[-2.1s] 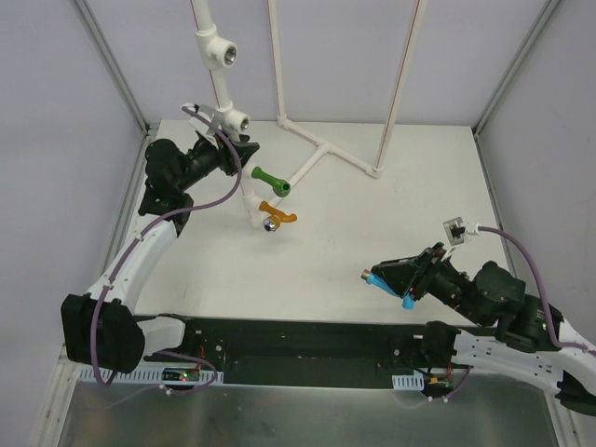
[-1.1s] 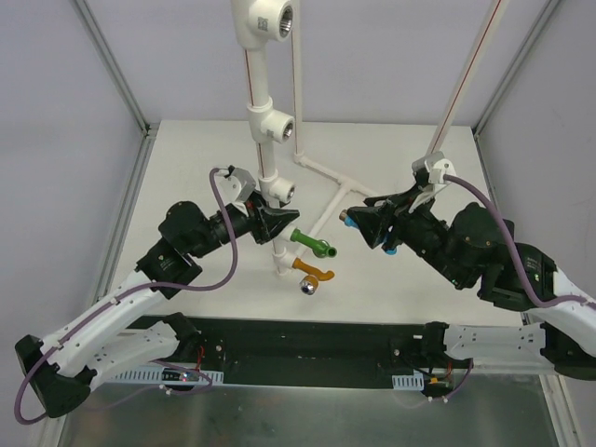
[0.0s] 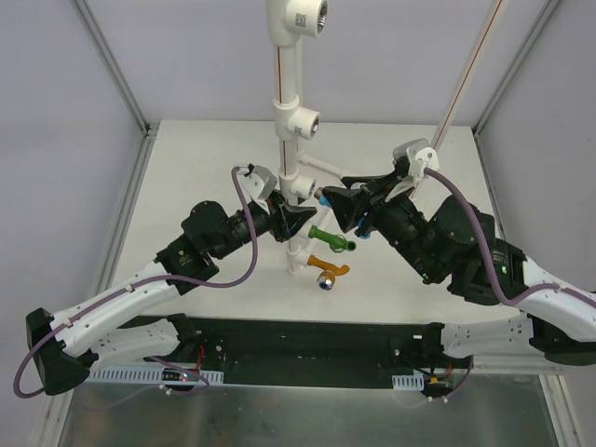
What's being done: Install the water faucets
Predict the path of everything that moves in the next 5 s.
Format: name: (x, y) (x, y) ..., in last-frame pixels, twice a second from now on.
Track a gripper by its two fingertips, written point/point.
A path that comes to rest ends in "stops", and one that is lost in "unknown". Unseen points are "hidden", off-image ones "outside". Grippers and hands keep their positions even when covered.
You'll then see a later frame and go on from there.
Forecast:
blue faucet: (346, 211) (343, 210) (339, 209) (345, 207) (349, 204) (350, 207) (350, 210) (347, 212) (343, 213) (348, 217) (376, 225)
white pipe frame with green and orange faucets: (333, 126) (332, 126) (329, 126) (334, 128) (337, 129) (339, 130) (339, 130) (337, 130) (330, 130) (340, 131) (347, 126)
robot's left gripper: (309, 199)/(316, 207) (309, 201)/(315, 209) (307, 203)/(314, 210) (311, 205)/(317, 213) (315, 211)/(320, 219) (316, 211)/(321, 220) (318, 213)/(323, 222) (316, 214)/(321, 223) (314, 218)/(319, 227) (318, 219)/(322, 228) (325, 224)/(329, 233)
robot's right gripper: (329, 187)/(345, 180) (324, 188)/(340, 179) (319, 188)/(334, 179) (317, 191)/(331, 180) (326, 188)/(337, 177) (329, 189)/(339, 182) (329, 190)/(338, 189) (327, 192)/(331, 200) (316, 201)/(316, 215) (321, 206)/(324, 221) (353, 182)/(358, 193)

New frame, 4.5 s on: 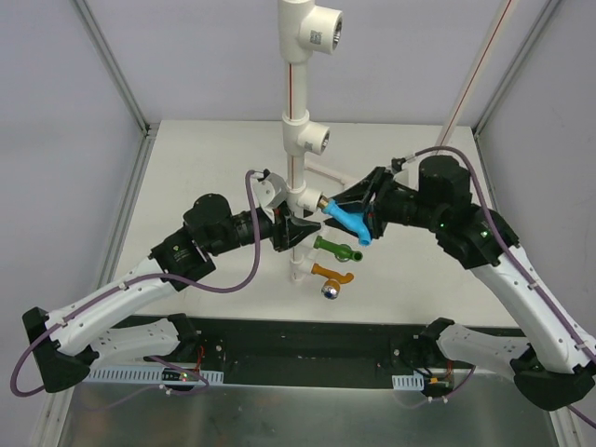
blue faucet: (348, 217) (378, 226) (401, 239) (399, 249) (388, 249) (382, 249) (382, 249) (382, 250) (381, 245) (382, 242) (384, 240)
white pipe frame with green and orange faucets: (341, 131) (348, 126) (346, 117) (340, 110) stops
robot's left gripper: (318, 219)/(322, 228) (325, 224)/(329, 233) (286, 166)/(306, 180) (262, 215)/(269, 234) (321, 232)/(330, 244) (349, 222)/(357, 234) (363, 234)/(366, 240) (360, 241)/(361, 243) (351, 238)/(351, 241) (352, 235)/(352, 238) (353, 234)/(353, 236)
robot's right gripper: (324, 205)/(327, 220) (354, 184)/(360, 195) (390, 216)/(399, 221) (377, 227)/(384, 229) (368, 225)/(374, 229) (366, 227)/(372, 231) (366, 226)/(372, 230) (380, 234)/(386, 236) (376, 246)/(375, 242) stops

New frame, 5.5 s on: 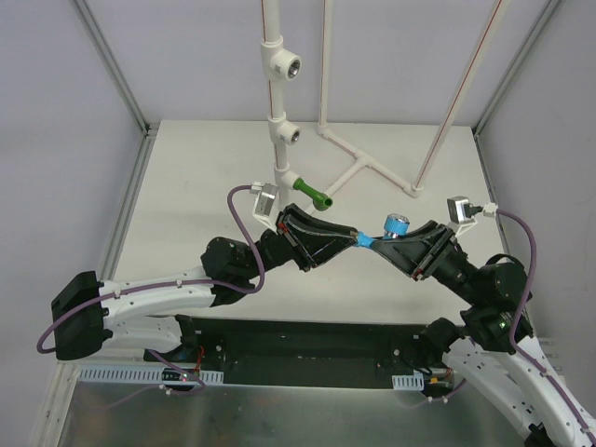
blue faucet: (385, 239) (387, 238) (389, 237) (392, 237) (394, 236) (396, 240) (396, 246) (399, 253) (403, 251) (404, 248) (399, 241)
robot's left gripper: (354, 232)/(353, 235) (356, 231)/(356, 234) (357, 230)/(357, 233) (346, 230)/(347, 237) (360, 242)/(360, 242) (364, 240)/(364, 240) (365, 234)/(367, 247) (366, 235)/(368, 248) (369, 239)/(370, 245) (373, 244)/(373, 245) (367, 237)/(367, 238)
robot's right gripper: (373, 243)/(370, 241) (372, 244)/(370, 241) (373, 242)/(371, 240) (381, 237)/(380, 235) (381, 236)/(381, 235) (379, 245)/(379, 243) (379, 254)/(380, 252) (382, 258)/(383, 256) (386, 257)/(386, 254) (388, 253)/(388, 251) (384, 246)/(383, 243)

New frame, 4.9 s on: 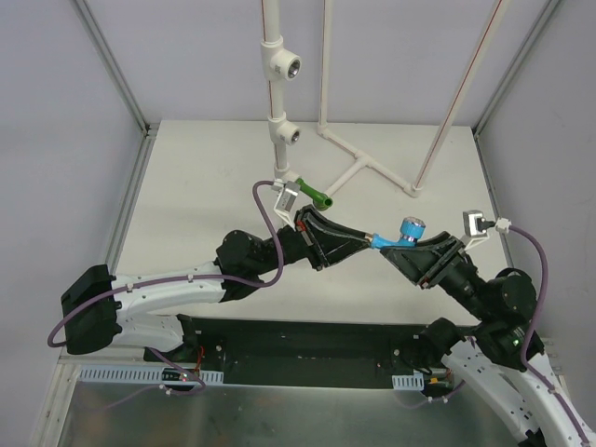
blue faucet: (399, 241) (399, 238) (400, 238) (401, 237) (402, 237) (404, 237) (401, 241) (398, 249) (411, 245) (410, 246) (405, 252)
robot's left gripper: (368, 238)/(368, 240) (366, 236)/(366, 238) (368, 237)/(367, 239) (369, 239)/(369, 241) (370, 238)/(369, 243) (369, 243)/(369, 243) (370, 246)/(370, 246) (369, 242)/(368, 246) (368, 245)/(368, 247) (378, 252)/(378, 252) (376, 252)/(376, 252)
robot's right gripper: (383, 248)/(382, 244) (387, 243)/(384, 239) (387, 240)/(385, 238) (386, 239)/(385, 237) (387, 239)/(386, 236) (391, 236)/(390, 234) (386, 244)/(386, 242) (378, 256)/(378, 253) (399, 244)/(399, 243) (394, 249)/(393, 246) (390, 260)/(389, 256)

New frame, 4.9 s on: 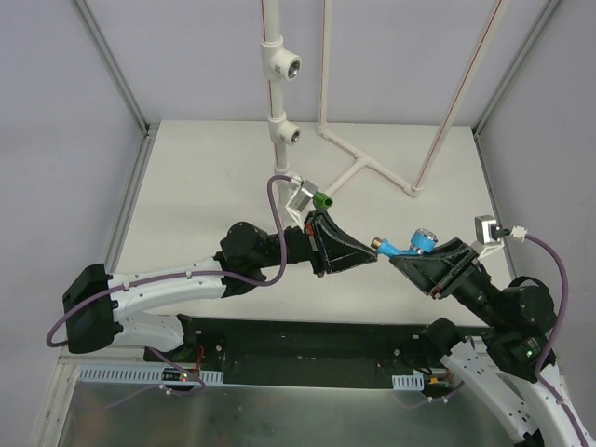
blue faucet: (407, 250) (390, 270) (408, 258) (419, 248) (401, 255) (403, 262) (414, 255) (412, 255) (411, 255) (404, 261) (400, 265)
robot's left gripper: (375, 253)/(375, 253) (377, 245)/(377, 247) (373, 240)/(372, 253) (376, 248)/(376, 248) (378, 253)/(378, 253) (378, 243)/(378, 256) (376, 248)/(376, 256) (378, 250)/(378, 253) (379, 247)/(378, 250) (380, 242)/(380, 245) (386, 240)/(384, 249)
robot's right gripper: (391, 258)/(390, 255) (378, 279)/(377, 275) (395, 260)/(395, 257) (403, 250)/(402, 247) (387, 265)/(386, 261) (391, 270)/(391, 266) (397, 258)/(396, 256) (395, 260)/(395, 257) (393, 263)/(392, 259) (390, 271)/(388, 267) (381, 275)/(381, 272)

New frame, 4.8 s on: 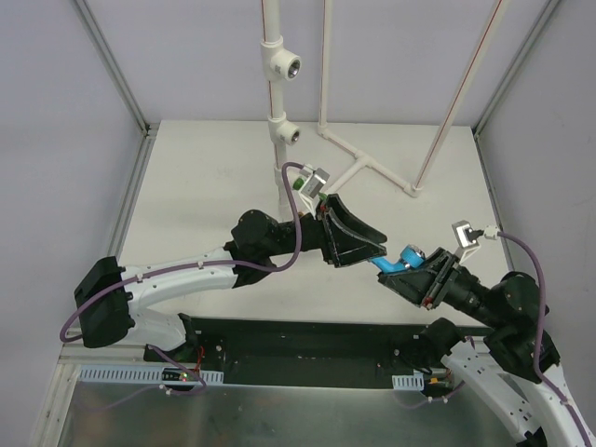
blue faucet: (399, 265) (403, 264) (407, 263) (401, 254) (393, 243) (392, 239) (393, 234) (395, 228) (397, 225) (400, 223) (401, 222)
robot's left gripper: (386, 240)/(384, 249) (385, 240)/(384, 251) (384, 244)/(384, 245) (375, 240)/(375, 242) (367, 229)/(367, 231) (365, 225)/(366, 227) (366, 221)/(366, 223) (366, 215)/(366, 217) (369, 211)/(369, 214) stops
robot's right gripper: (380, 276)/(380, 273) (387, 274)/(387, 271) (391, 272)/(390, 268) (392, 256)/(391, 253) (391, 243)/(388, 241) (385, 240)/(382, 237) (383, 240)/(380, 237) (383, 234)/(379, 230) (378, 228)/(374, 225) stops

